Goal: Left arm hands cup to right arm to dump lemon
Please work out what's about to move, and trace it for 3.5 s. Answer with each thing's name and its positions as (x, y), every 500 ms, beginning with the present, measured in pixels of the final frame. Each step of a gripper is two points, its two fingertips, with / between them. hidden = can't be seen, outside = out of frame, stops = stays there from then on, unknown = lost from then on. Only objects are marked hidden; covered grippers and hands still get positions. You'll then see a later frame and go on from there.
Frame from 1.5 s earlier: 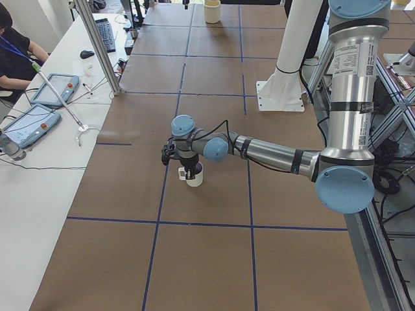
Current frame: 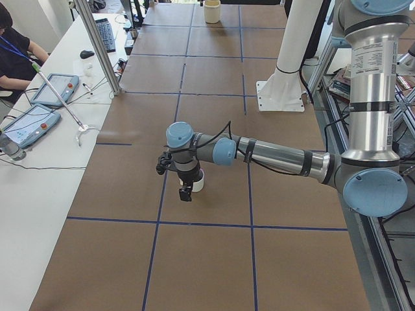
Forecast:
robot's left gripper: (189, 200)/(196, 181) (201, 218)/(205, 195) (207, 222)/(211, 199) (210, 225)/(214, 202) stops
robot's right gripper: (202, 7)/(199, 3) (206, 4)/(204, 0) (209, 4)/outside stops

